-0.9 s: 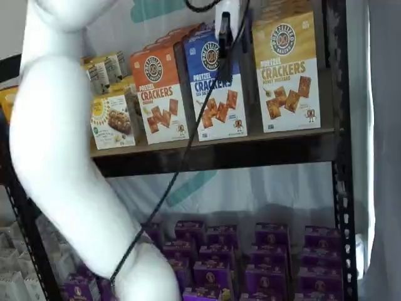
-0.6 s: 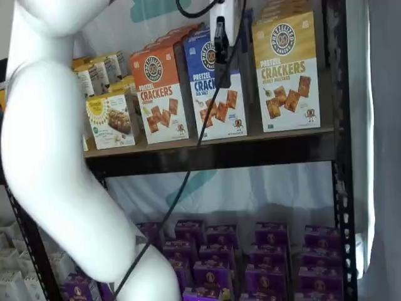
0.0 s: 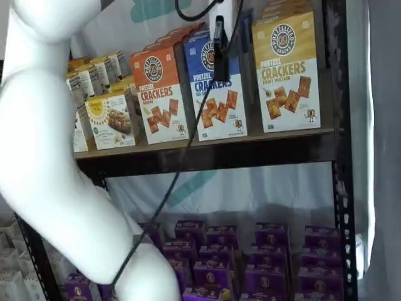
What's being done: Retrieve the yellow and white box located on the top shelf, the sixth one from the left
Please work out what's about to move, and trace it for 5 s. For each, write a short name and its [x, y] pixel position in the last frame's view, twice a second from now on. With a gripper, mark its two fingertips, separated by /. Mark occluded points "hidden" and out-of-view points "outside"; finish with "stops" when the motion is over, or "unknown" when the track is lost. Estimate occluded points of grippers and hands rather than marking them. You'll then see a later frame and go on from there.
gripper: [222, 78]/[230, 56] [226, 57]/[234, 32] [235, 43]/[243, 17] [249, 35]/[256, 8] [256, 32]/[261, 9] [258, 34]/[262, 11] [262, 38]/[266, 14] [265, 45]/[268, 22] [265, 46]/[268, 26] [266, 46]/[269, 28] [266, 48]/[268, 31]

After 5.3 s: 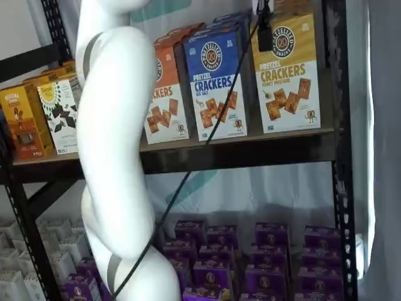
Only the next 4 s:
yellow and white pretzel crackers box: [287, 75] [287, 75] [287, 75] [288, 75] [285, 78] [282, 82] [275, 87] [255, 102] [243, 110]
gripper: [265, 47]/[268, 32] [266, 46]/[268, 31] [266, 45]/[268, 32] [267, 45]/[269, 31] [266, 43]/[268, 31] [264, 42]/[266, 29] [253, 54]/[256, 40] [232, 70]/[237, 56] [212, 81]/[218, 68]

